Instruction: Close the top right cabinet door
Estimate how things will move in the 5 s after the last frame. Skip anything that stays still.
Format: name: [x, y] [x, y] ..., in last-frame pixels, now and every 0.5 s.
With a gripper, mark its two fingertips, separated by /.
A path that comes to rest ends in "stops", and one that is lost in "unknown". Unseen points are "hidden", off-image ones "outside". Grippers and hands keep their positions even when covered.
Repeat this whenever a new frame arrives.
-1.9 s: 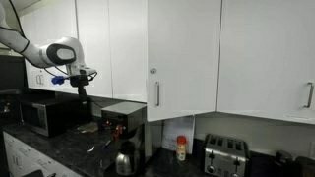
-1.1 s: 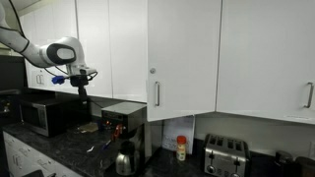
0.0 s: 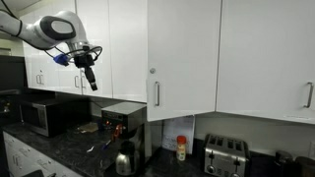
gripper: [96, 90]/[94, 88] [104, 81]/[102, 79] [109, 73]/[108, 71] [110, 71]/[109, 69] [110, 69]/[109, 68] [117, 54]/[116, 53] [124, 40]/[124, 40] [137, 49]/[141, 46] [149, 58]/[157, 48] [158, 60]/[166, 46] [161, 64]/[168, 47]

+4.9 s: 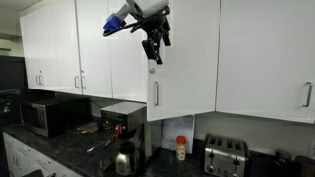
gripper: [161, 64]/[168, 47] [161, 65]/[167, 47] [160, 65]/[167, 47] [161, 62]/[168, 44] [168, 62]/[175, 41] [163, 70]/[171, 50] [155, 71]/[164, 52] [149, 73]/[157, 56] [147, 73]/[155, 56] [145, 71]/[152, 54] [143, 70]/[149, 54]

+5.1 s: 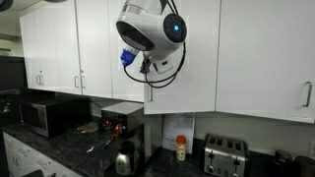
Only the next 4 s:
gripper: [143, 70]/[149, 55] [146, 74]/[151, 59] [160, 78]/[162, 64] [164, 79]/[164, 66] [164, 76]/[163, 63] [147, 71]/[145, 57] [101, 63]/[102, 49] [88, 74]/[89, 65] [118, 90]/[115, 81]

